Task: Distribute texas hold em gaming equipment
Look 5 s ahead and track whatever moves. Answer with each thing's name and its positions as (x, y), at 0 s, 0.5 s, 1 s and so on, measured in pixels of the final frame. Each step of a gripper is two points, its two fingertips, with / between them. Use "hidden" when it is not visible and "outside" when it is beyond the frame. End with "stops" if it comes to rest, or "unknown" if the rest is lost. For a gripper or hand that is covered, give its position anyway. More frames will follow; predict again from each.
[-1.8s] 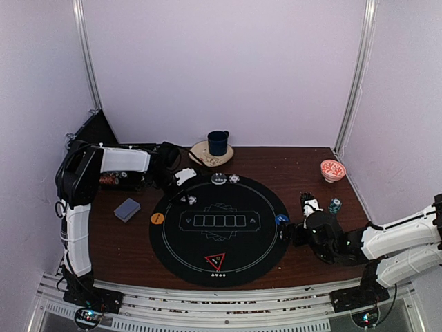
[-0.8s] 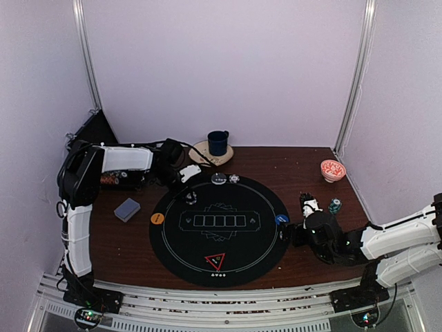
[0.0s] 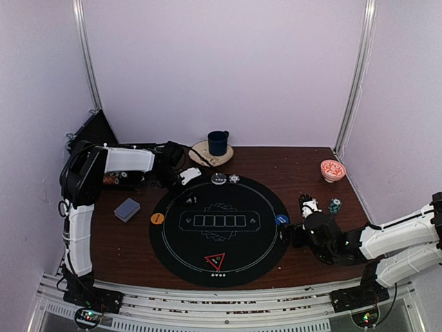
blue-white poker chip stack: (191, 200) (191, 200) (191, 200) (189, 199) (185, 198) (181, 197) (171, 199) (162, 202) (161, 204) stops
left gripper: (189, 204)/(195, 195) (189, 203)/(195, 196) (188, 203)/(194, 196) (187, 202)/(192, 196) (183, 201)/(187, 195) (179, 200)/(184, 194) (168, 201)/(174, 196) (160, 204)/(166, 199) (158, 206)/(164, 201) stops

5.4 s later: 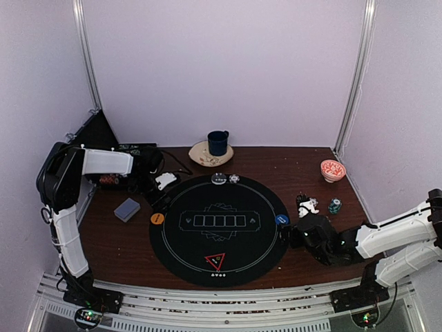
left gripper: (157, 211)/(168, 201) (158, 194)/(171, 186) (157, 188)/(171, 179) (153, 197)/(170, 184) (153, 203)/(171, 186) (155, 204)/(173, 187) (156, 206)/(173, 188) stops
right gripper: (284, 243)/(283, 228) (292, 227)/(293, 209) (308, 209)/(310, 193) (321, 201)/(320, 189) (324, 202)/(321, 191) (327, 205)/(323, 196) (328, 209)/(323, 199) stops

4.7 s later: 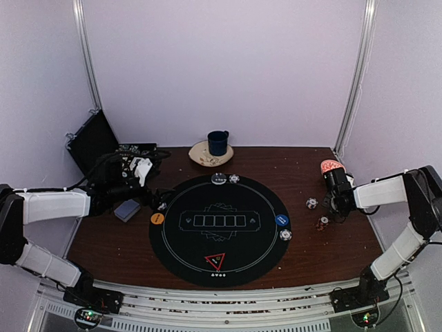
right gripper: (330, 210)/(325, 201) (330, 210)/(325, 201) (330, 210)/(325, 201) (327, 208)/(323, 200) (322, 206)/(318, 198) (311, 210)/(308, 202) (289, 225)/(289, 217) (268, 241)/(269, 232) (269, 254)/(271, 246) (269, 259)/(272, 251) (269, 255)/(272, 247)

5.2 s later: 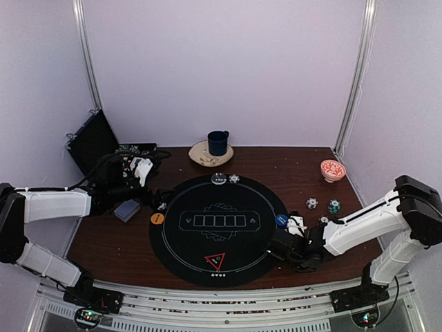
right gripper: (269, 253)/(272, 245) (267, 251)/(270, 242) (265, 249)/(268, 240) (265, 247)/(268, 236) (288, 228)/(289, 217) (321, 202)/(319, 191) (328, 203)/(326, 193) (327, 206)/(324, 197) (329, 210)/(324, 201) stops

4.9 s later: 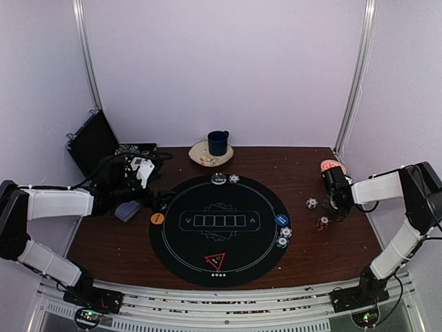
right gripper: (329, 211)/(325, 203) (329, 209)/(325, 200) (316, 201)/(314, 193) (294, 196)/(292, 188) (270, 192)/(269, 184) (247, 188)/(245, 180) (242, 189)/(240, 180) (242, 190)/(240, 181) (242, 189)/(239, 180) (241, 187)/(238, 178) (240, 184)/(236, 175)

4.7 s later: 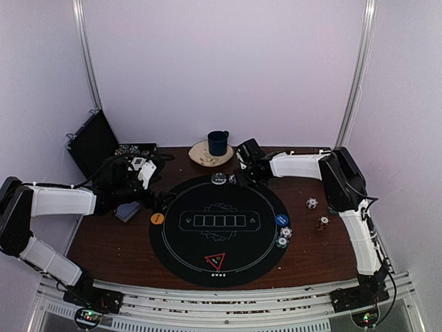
right gripper: (241, 187)/(238, 178) (239, 182)/(235, 172) (229, 189)/(225, 177) (231, 199)/(226, 185) (245, 193)/(243, 176) (245, 192)/(243, 175) (220, 193)/(219, 178) (218, 194)/(217, 180) (219, 194)/(217, 181) (220, 193)/(220, 181) (222, 192)/(221, 182)

